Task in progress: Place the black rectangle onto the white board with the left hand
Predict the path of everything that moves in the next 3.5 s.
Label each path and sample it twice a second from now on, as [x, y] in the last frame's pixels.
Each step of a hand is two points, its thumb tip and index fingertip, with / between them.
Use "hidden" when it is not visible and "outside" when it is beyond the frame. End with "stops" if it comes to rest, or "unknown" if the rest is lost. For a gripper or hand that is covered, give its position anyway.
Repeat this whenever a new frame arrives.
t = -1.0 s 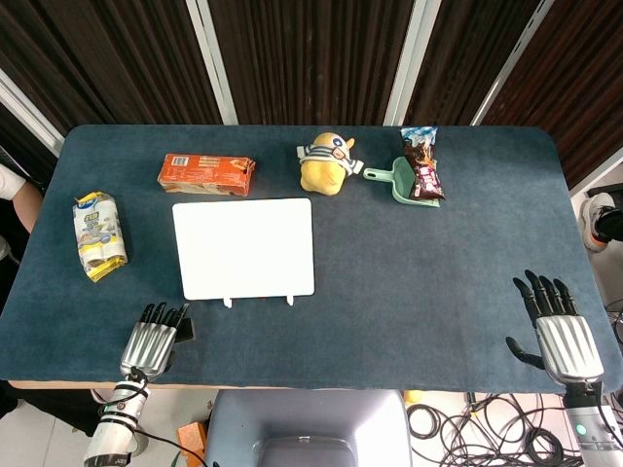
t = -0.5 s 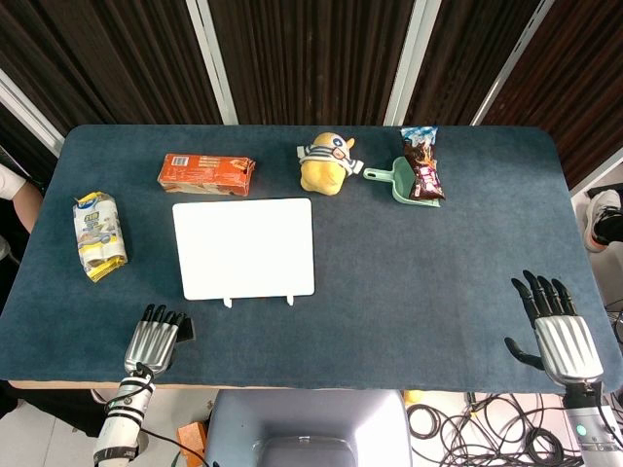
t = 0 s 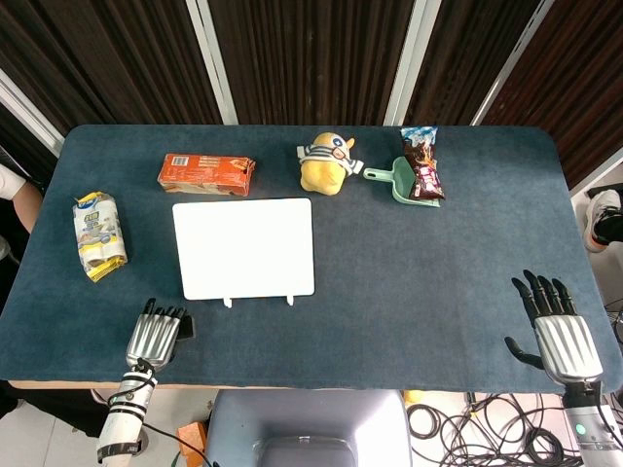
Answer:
black rectangular phone: [167, 329] [201, 281] [229, 248] [235, 236] [230, 236] stops
left robot hand: [170, 342]/[184, 310] [207, 295]/[215, 265] [234, 263]/[245, 234] [240, 251]/[255, 223] [237, 249]/[250, 220] [236, 250]/[251, 216] [216, 266]/[233, 221] [185, 289]/[200, 239]
right robot hand: [506, 338]/[513, 278] [510, 336]/[519, 277] [516, 335]/[527, 275] stops

